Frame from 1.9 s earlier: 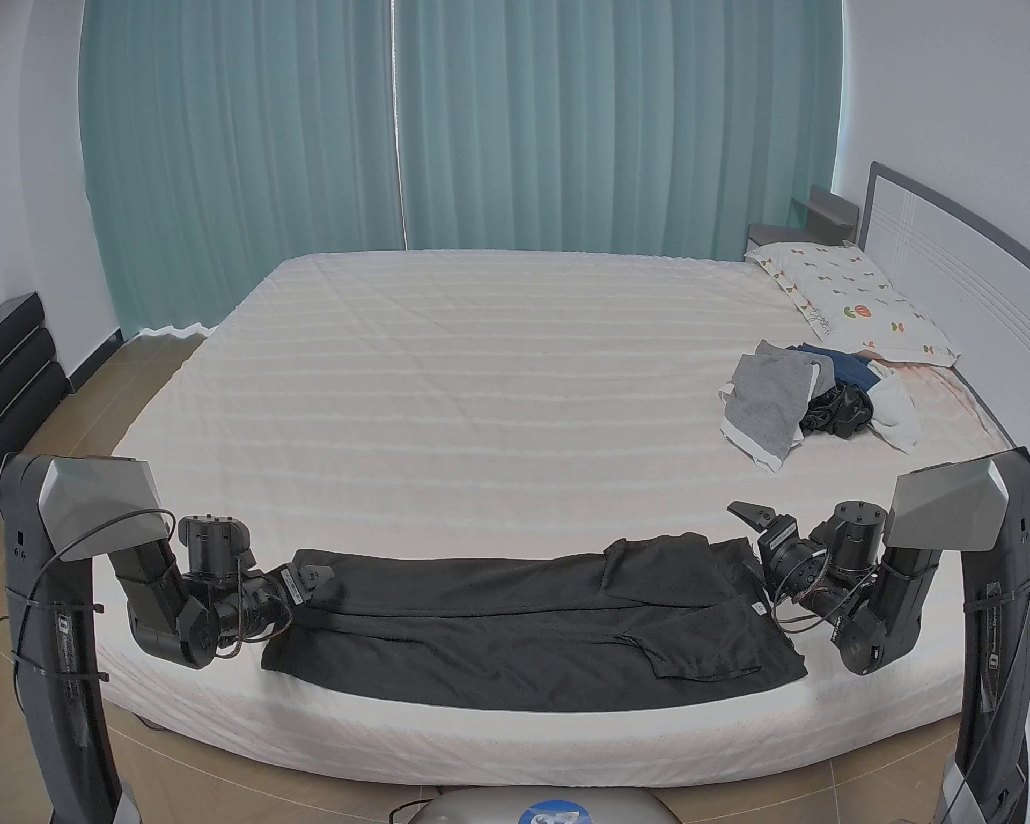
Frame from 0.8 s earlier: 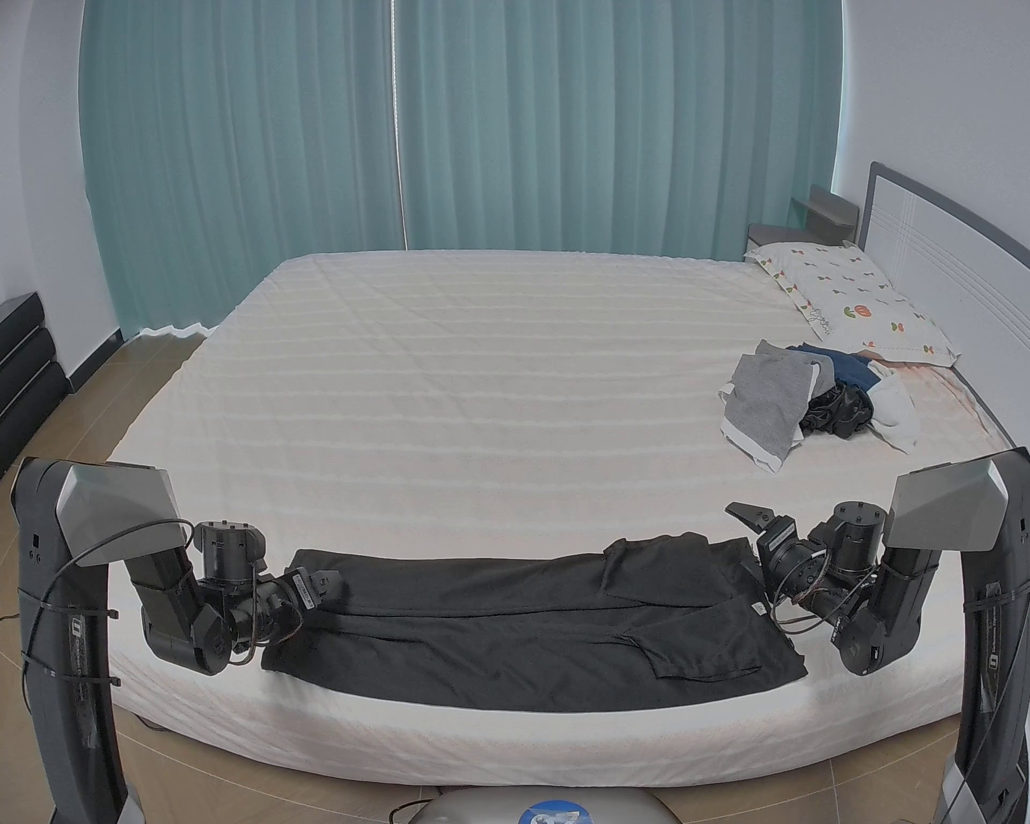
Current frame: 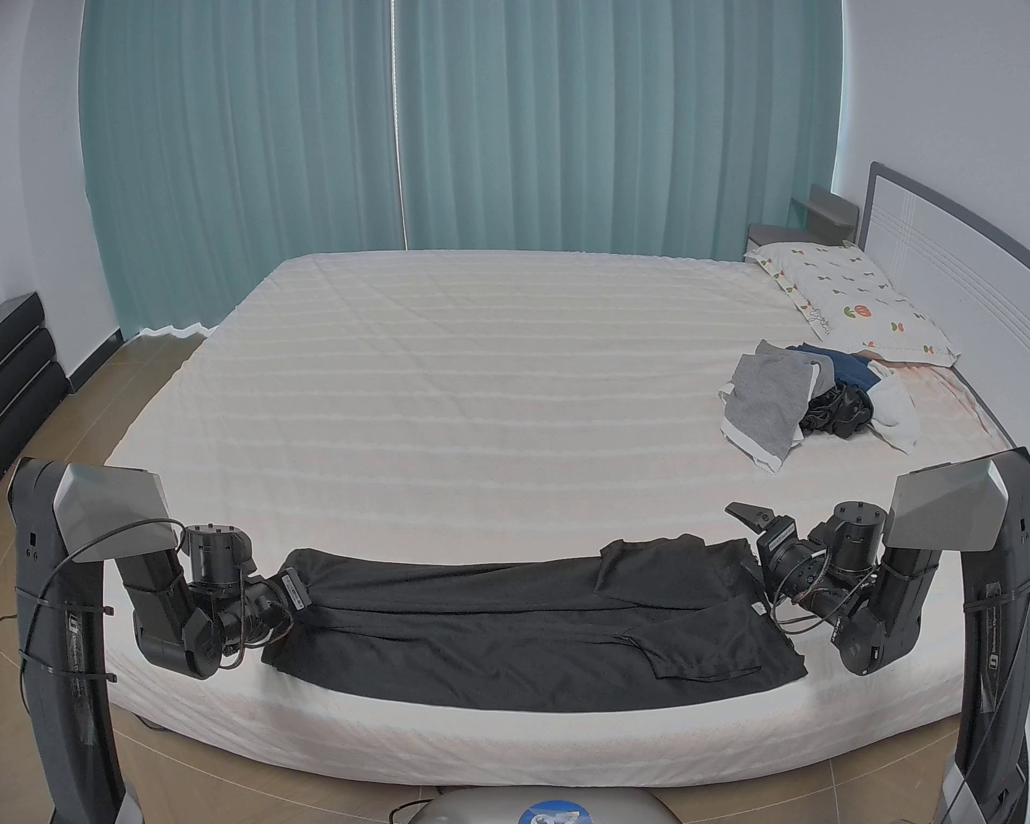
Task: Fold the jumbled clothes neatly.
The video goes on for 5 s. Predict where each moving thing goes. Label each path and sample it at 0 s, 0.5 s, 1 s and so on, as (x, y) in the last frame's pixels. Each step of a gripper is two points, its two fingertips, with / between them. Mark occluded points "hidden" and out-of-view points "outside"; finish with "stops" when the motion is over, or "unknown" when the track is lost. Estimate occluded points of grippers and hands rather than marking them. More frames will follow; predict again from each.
black trousers: (538, 628) (536, 628) (535, 618) (536, 608) (528, 604) (502, 606) (462, 607) (413, 608) (364, 608) (337, 615) (333, 616)
robot's left gripper: (299, 588)/(302, 586) (291, 582)/(295, 580) (289, 577)/(293, 576) (292, 570)/(296, 568) (313, 557)/(316, 555) (328, 551)/(332, 548) (347, 553)/(351, 550) (372, 555)/(376, 552) (393, 554)/(397, 551) (397, 565)/(408, 555) (354, 560)/(399, 509)
robot's right gripper: (733, 503)/(746, 557) (733, 503)/(746, 557) (733, 503)/(746, 557) (736, 501)/(749, 555) (748, 488)/(754, 546) (747, 487)/(754, 545) (744, 489)/(752, 547) stops

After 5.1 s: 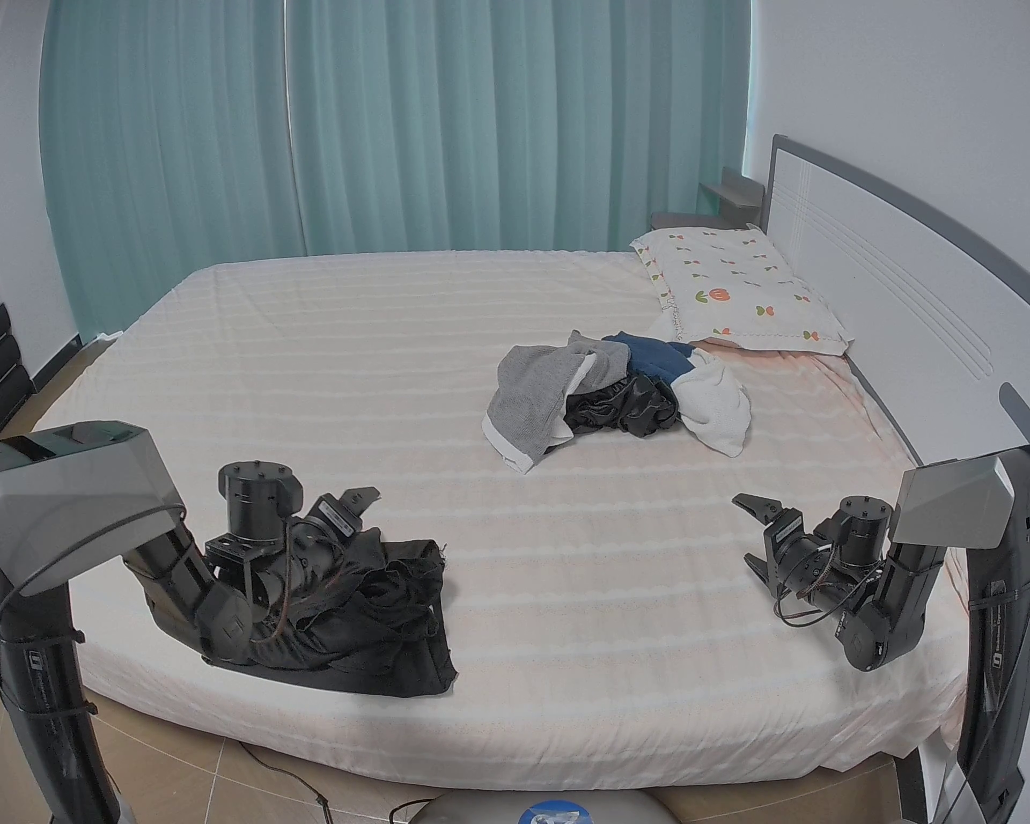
black trousers: (333, 616) (371, 617) (424, 619) (500, 620) (548, 622) (555, 628) stops
robot's left gripper: (335, 549)/(378, 495) (269, 530)/(293, 469) (250, 531)/(271, 470) (249, 544)/(270, 485) (254, 557)/(277, 498) stops
robot's right gripper: (740, 495)/(749, 551) (735, 496)/(747, 550) (689, 508)/(718, 556) (572, 506)/(624, 543) (529, 581)/(591, 603) (513, 613)/(578, 629) (532, 624)/(563, 629) (599, 595)/(603, 596) (666, 597)/(669, 598) (688, 636)/(691, 636) (660, 594)/(720, 606)

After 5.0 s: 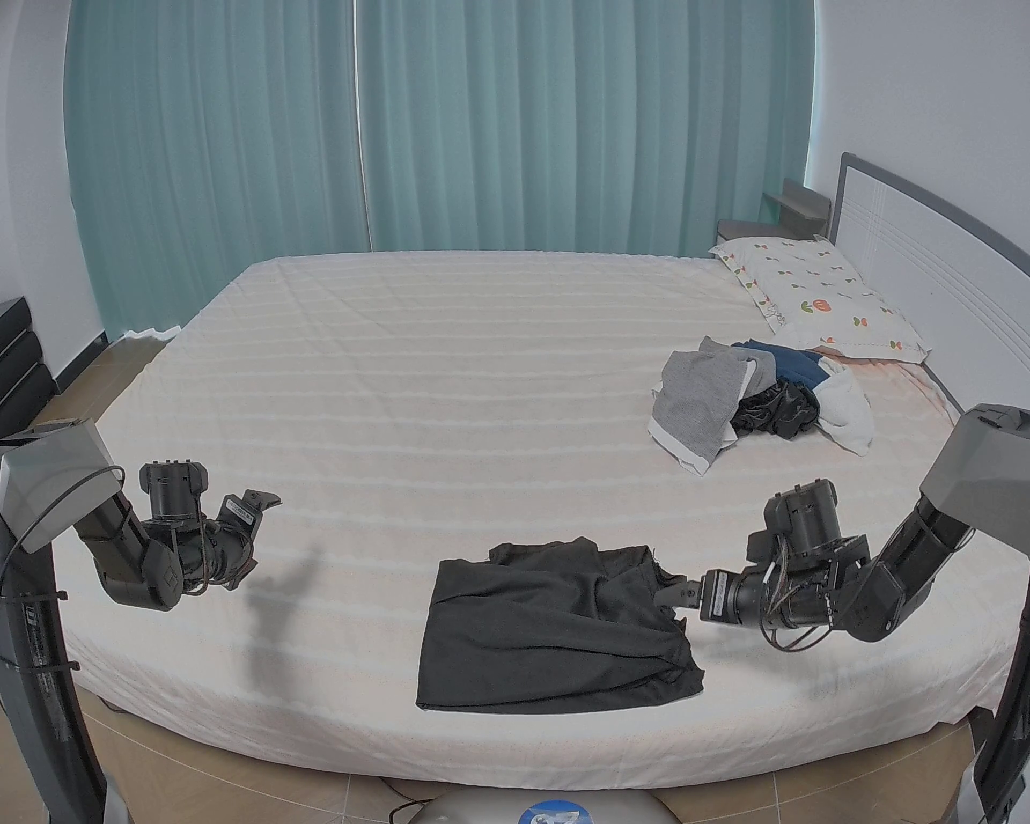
robot's right gripper: (660, 594)/(720, 606) (620, 545)/(676, 567) (607, 549)/(662, 570) (646, 557)/(649, 558) (673, 536)/(676, 538) (689, 539)/(692, 541) (679, 545)/(711, 566) (654, 596)/(710, 612) (630, 646)/(690, 650) (673, 661)/(676, 661) (689, 676)/(693, 676)

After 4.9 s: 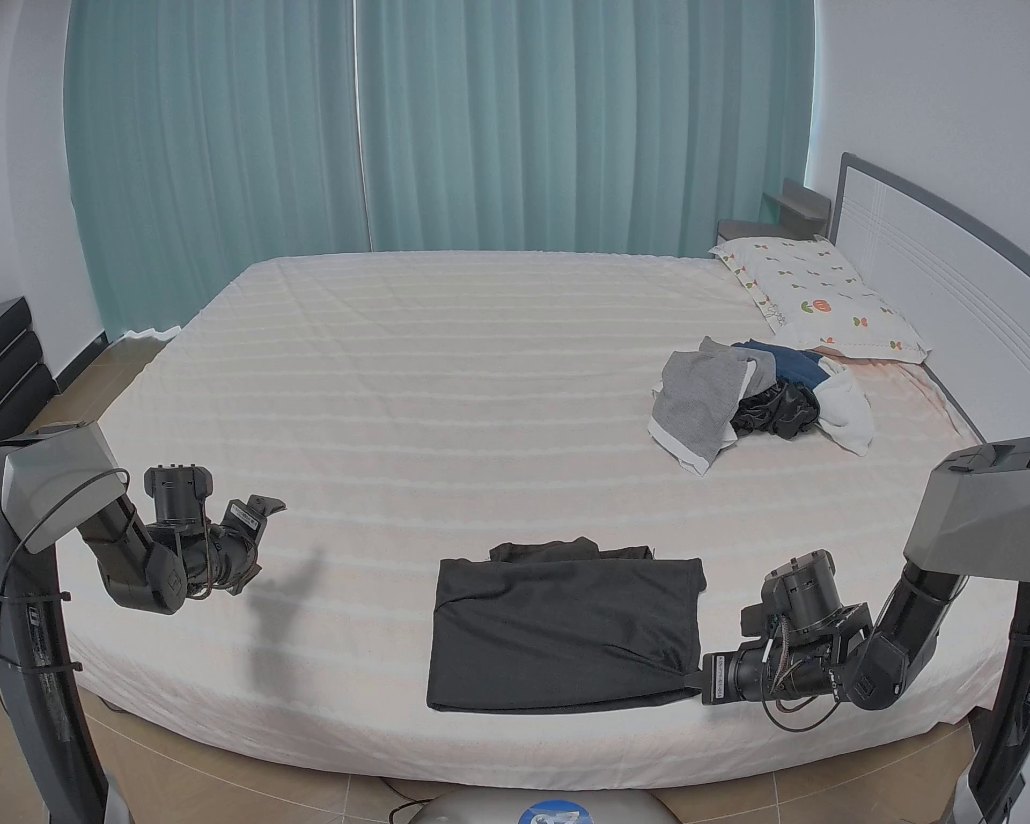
black trousers: (565, 629) (565, 629) (565, 638) (566, 648) (566, 655) (568, 654) (568, 650) (566, 632) (547, 630) (508, 637) (492, 639)
robot's left gripper: (259, 564)/(282, 506) (259, 565)/(282, 507) (264, 569)/(290, 511) (270, 572)/(296, 515) (282, 581)/(312, 525) (297, 596)/(332, 543) (321, 607)/(361, 555) (354, 616)/(399, 566) (367, 603)/(413, 553) (359, 583)/(412, 545) (355, 578)/(407, 544)
robot's right gripper: (688, 674)/(692, 674) (663, 639)/(725, 640) (646, 568)/(703, 591) (654, 577)/(710, 600) (693, 571)/(695, 572) (700, 554)/(711, 561) (682, 558)/(734, 588) (677, 571)/(731, 599) (657, 604)/(716, 626) (639, 634)/(701, 647) (624, 662)/(688, 672)

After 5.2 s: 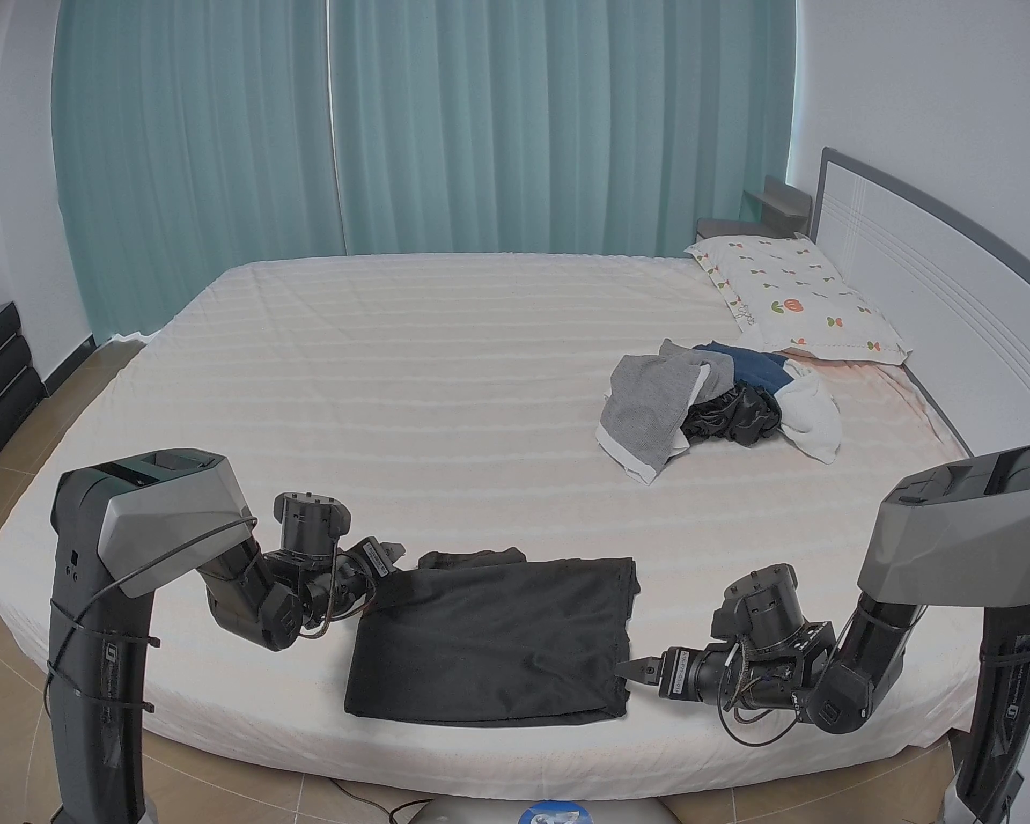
robot's left gripper: (361, 577)/(402, 549) (373, 564)/(376, 562) (371, 568)/(374, 566) (371, 570)/(374, 568) (370, 574)/(374, 571) (343, 588)/(388, 546) (336, 576)/(377, 531) (336, 576)/(377, 530) (336, 577)/(378, 532) (337, 578)/(378, 533) (351, 600)/(395, 558)
robot's right gripper: (621, 662)/(685, 672) (591, 666)/(656, 677) (577, 667)/(643, 674) (620, 688)/(624, 688) (633, 690)/(637, 689) (613, 617)/(678, 624) (595, 558)/(653, 580) (616, 557)/(619, 559) (626, 550)/(629, 552) (628, 551)/(640, 558) (650, 564)/(698, 595)

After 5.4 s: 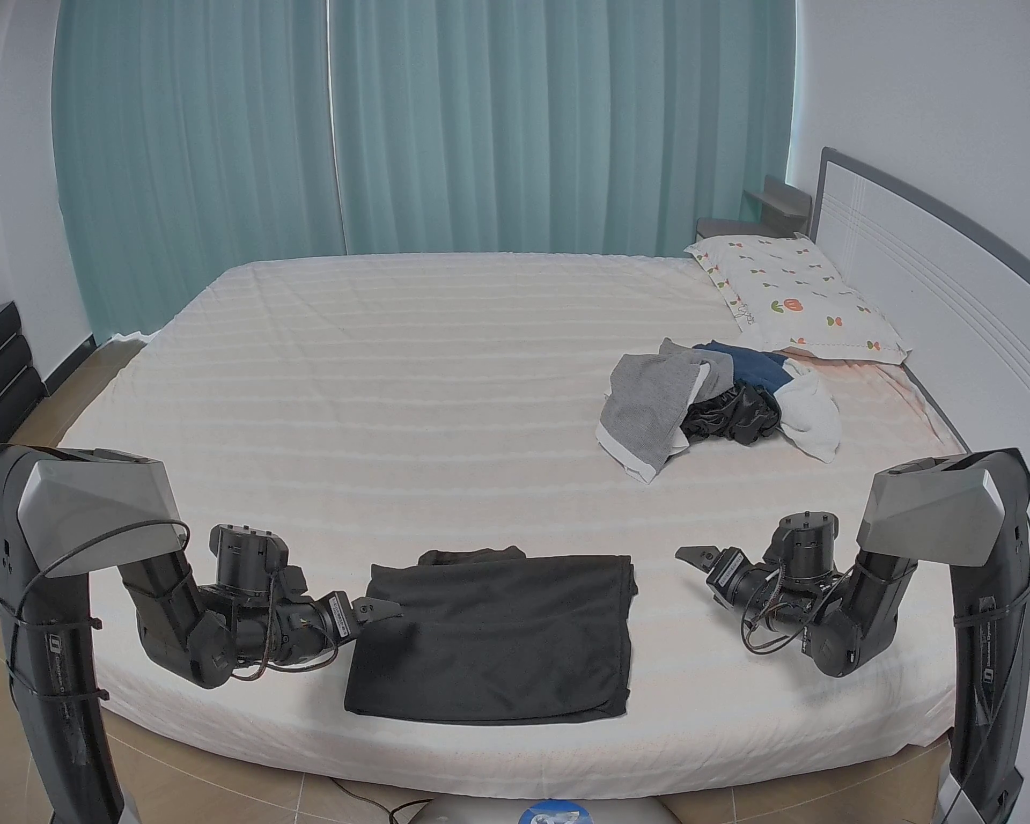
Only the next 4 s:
robot's left gripper: (349, 634)/(400, 609) (351, 622)/(403, 597) (359, 625)/(414, 603) (385, 619)/(392, 617) (381, 615)/(385, 614) (376, 613)/(380, 611) stops

